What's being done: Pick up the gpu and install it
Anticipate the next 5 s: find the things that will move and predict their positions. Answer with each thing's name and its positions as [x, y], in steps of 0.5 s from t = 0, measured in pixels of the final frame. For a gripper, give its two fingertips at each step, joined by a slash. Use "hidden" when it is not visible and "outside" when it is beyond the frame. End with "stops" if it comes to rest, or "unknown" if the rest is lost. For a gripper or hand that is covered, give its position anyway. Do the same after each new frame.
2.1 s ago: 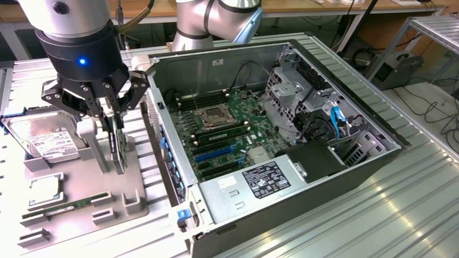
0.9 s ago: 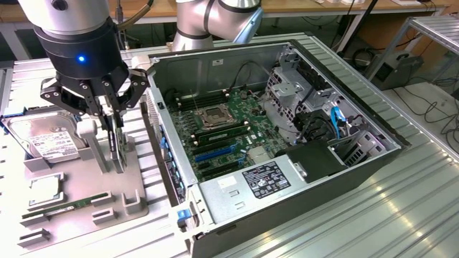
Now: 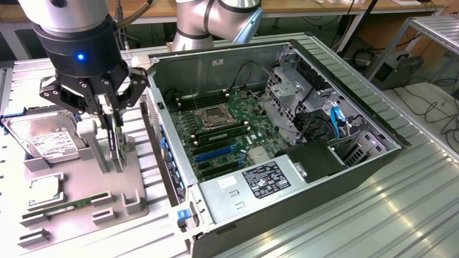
graphics card: [115, 137] [115, 136] [115, 136] [114, 135] [114, 134] [114, 133] [113, 131] [113, 130] stops
gripper: [119, 121]/[108, 123] [119, 120]/[108, 122] [119, 120]/[108, 122] [118, 119]/[107, 121] [118, 117]/[107, 119] [118, 116]/[106, 118] [117, 115]/[106, 117] [117, 114]/[106, 116] [117, 113]/[105, 115] stops

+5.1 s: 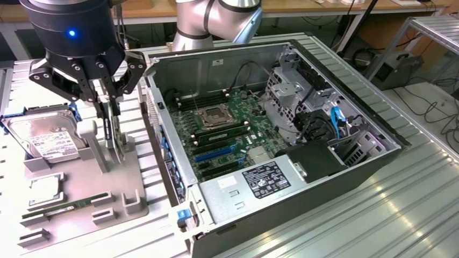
graphics card: [112, 127] [111, 126] [111, 125] [110, 124] [110, 121] [108, 115] [105, 106] [104, 104] stops
gripper: [116, 110]/[104, 112] [115, 109]/[104, 111] [115, 108]/[103, 110] [115, 107]/[103, 109] [115, 106]/[103, 108] [112, 98]/[100, 99] [109, 89]/[97, 90] [109, 86]/[96, 87] stops

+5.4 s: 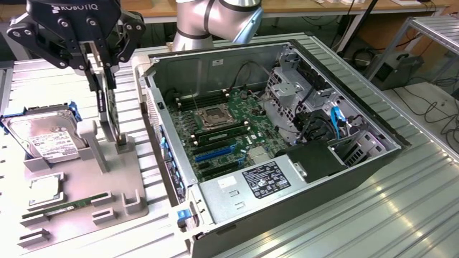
graphics card: [106, 101] [108, 100] [110, 100] [112, 99] [114, 99] [116, 98] [118, 97] [119, 97] [121, 96] stops
gripper: [111, 83]/[98, 85] [113, 83]/[100, 84] [115, 83]/[102, 84] [117, 82]/[104, 84] [119, 82]/[106, 84] [120, 82]/[108, 83] [122, 81]/[110, 83] [125, 81]/[112, 83] [126, 81]/[114, 82] stops

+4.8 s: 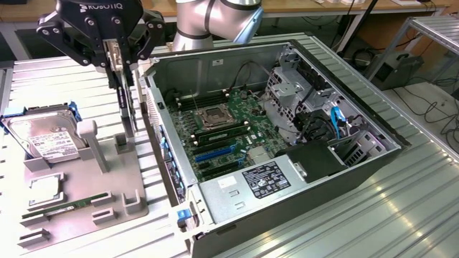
graphics card: [124, 95] [125, 95] [126, 95] [127, 94] [128, 94] [129, 94] [130, 93] [131, 93] stops
gripper: [129, 80]/[117, 82] [130, 80]/[118, 82] [132, 80]/[119, 82] [133, 80]/[120, 81] [134, 80]/[121, 81] [134, 80]/[122, 81] [135, 80]/[123, 81] stops

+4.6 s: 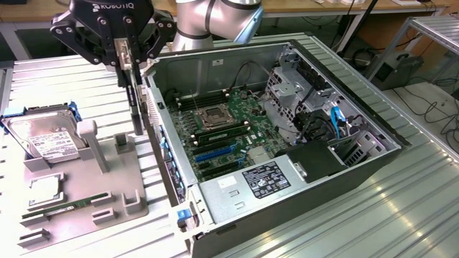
graphics card: [133, 92] [134, 92] [135, 92] [136, 92] [138, 92] [139, 91] [140, 91] [142, 91] [143, 90] stops
gripper: [138, 79]/[125, 81] [139, 79]/[127, 81] [140, 79]/[128, 80] [142, 79]/[130, 80] [143, 78]/[131, 80] [144, 78]/[132, 80] [145, 78]/[133, 80] [146, 78]/[135, 79] [148, 78]/[136, 79] stops

